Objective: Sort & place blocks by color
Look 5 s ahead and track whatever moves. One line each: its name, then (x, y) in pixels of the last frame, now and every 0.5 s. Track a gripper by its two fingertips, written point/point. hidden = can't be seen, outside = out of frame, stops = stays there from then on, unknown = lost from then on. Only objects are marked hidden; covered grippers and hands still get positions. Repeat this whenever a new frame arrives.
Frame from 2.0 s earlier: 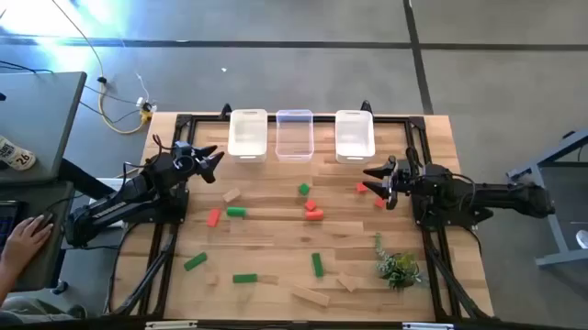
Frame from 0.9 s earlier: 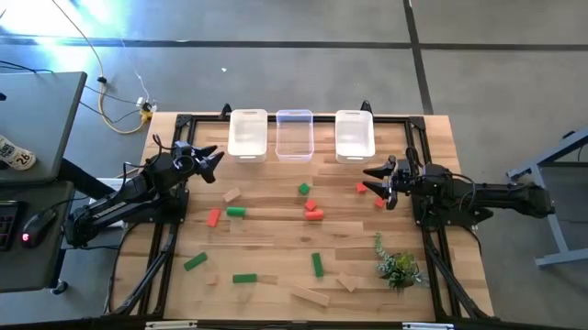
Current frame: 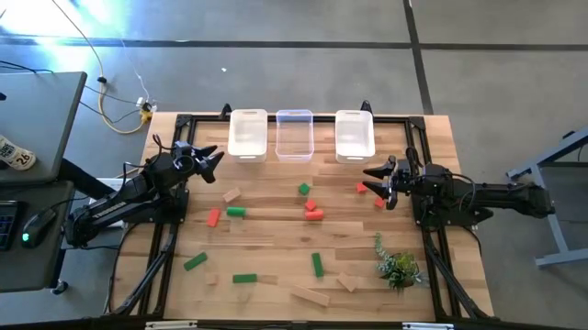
robot's left gripper: (218, 148)/(224, 153) (218, 148)/(224, 153) (218, 148)/(224, 153) (218, 148)/(224, 153) (218, 148)/(224, 153) (217, 143)/(223, 150) (217, 143)/(223, 150) (218, 142)/(223, 150) (224, 142)/(228, 155) (226, 152)/(227, 166) (231, 175)/(230, 188)

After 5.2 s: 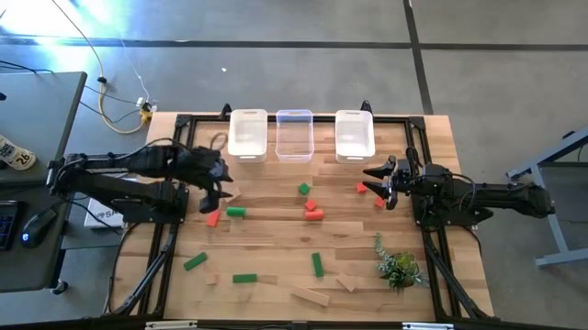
green cylinder block: (236, 212) hidden hidden hidden hidden hidden hidden (246, 129) (249, 135) (251, 140) (254, 141)
robot's left gripper: (233, 184)/(232, 197) (238, 199)/(236, 213) (241, 205)/(239, 218) (241, 207)/(239, 220) (241, 212)/(240, 217) (257, 202)/(257, 208) (269, 156)/(270, 162) (251, 124)/(255, 129) (249, 132)/(253, 136) (252, 136)/(257, 140) (253, 134)/(258, 139)

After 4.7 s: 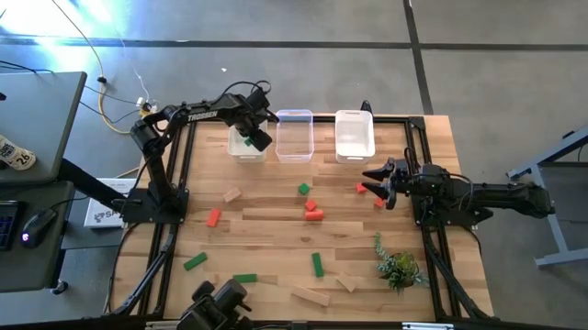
robot's left gripper: (252, 136)/(257, 140) (253, 133)/(259, 140) (255, 125)/(261, 133) (253, 112)/(260, 121) (254, 121)/(260, 129) (257, 141)/(262, 150) (247, 160)/(252, 169) (239, 161)/(245, 170) stops
robot's right gripper: (361, 183)/(362, 174) (363, 171)/(364, 167) (370, 161)/(369, 156) (358, 161)/(361, 153) (336, 182)/(338, 172) (325, 203)/(326, 191) (319, 214)/(318, 202) (318, 222)/(316, 211) (317, 225)/(316, 213) (316, 223)/(315, 212) (315, 221)/(315, 215)

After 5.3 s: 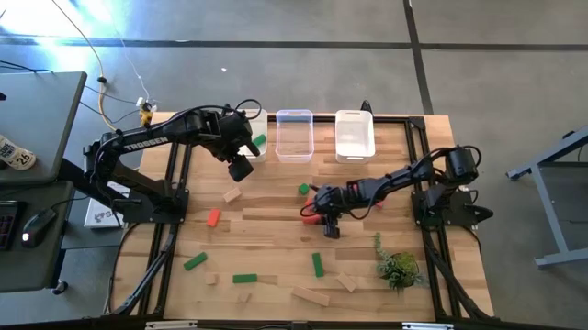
red cylinder block: (311, 219) (304, 215) (295, 188) (305, 158) (325, 145) (346, 133) (353, 130) (353, 133) (355, 139) (360, 147) (358, 147)
robot's left gripper: (237, 156)/(244, 166) (241, 154)/(248, 164) (243, 153)/(249, 164) (246, 152)/(250, 163) (244, 153)/(250, 163) (239, 160)/(246, 169) (228, 175)/(236, 183) (225, 188)/(233, 196) (224, 191)/(232, 199) (225, 193)/(232, 201) (234, 193)/(237, 197)
robot's right gripper: (316, 224)/(316, 218) (309, 220)/(309, 214) (298, 193)/(300, 187) (311, 165)/(313, 159) (342, 153)/(345, 148) (357, 139)/(362, 134) (354, 139)/(359, 136) (353, 140)/(357, 137) stops

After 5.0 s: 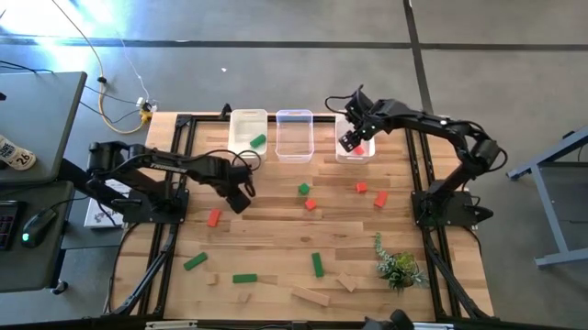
plain wooden block: hidden hidden (280, 124) (287, 128) (295, 136) (293, 147) stops
robot's left gripper: (234, 193)/(237, 197) (265, 165)/(268, 169) (278, 132)/(281, 136) (285, 126)/(288, 130) (292, 137)/(295, 141) (290, 138)/(294, 144) (288, 136)/(293, 144) (280, 131)/(285, 140) (274, 145)/(278, 155) stops
robot's right gripper: (350, 141)/(358, 135) (348, 136)/(356, 132) (335, 147)/(343, 143) (334, 146)/(343, 142) (331, 153)/(340, 150) (327, 175)/(336, 172) (338, 189)/(348, 187) (362, 185)/(373, 182) (365, 176)/(377, 172) (357, 182)/(368, 179) (359, 187)/(370, 185)

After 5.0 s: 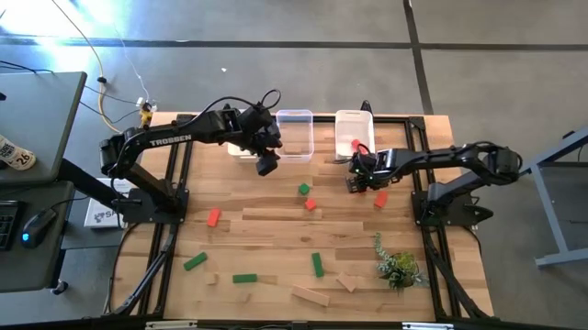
red cube block: (361, 187) hidden hidden hidden hidden hidden (346, 150) stops
robot's left gripper: (275, 148)/(279, 158) (275, 148)/(279, 158) (269, 152)/(275, 160) (252, 164)/(259, 173) (247, 183)/(253, 193) (245, 205)/(250, 216) (239, 221)/(245, 233) (241, 242)/(244, 257) (241, 261)/(242, 277) (249, 267)/(249, 283) (250, 269)/(250, 285)
robot's right gripper: (359, 187)/(370, 185) (360, 190)/(366, 188) (345, 183)/(349, 180) (342, 142)/(346, 139) (349, 147)/(354, 144) (347, 150)/(354, 144) (343, 141)/(352, 133) (337, 123)/(346, 116) (333, 132)/(342, 125) (329, 139)/(338, 131) (330, 142)/(339, 134)

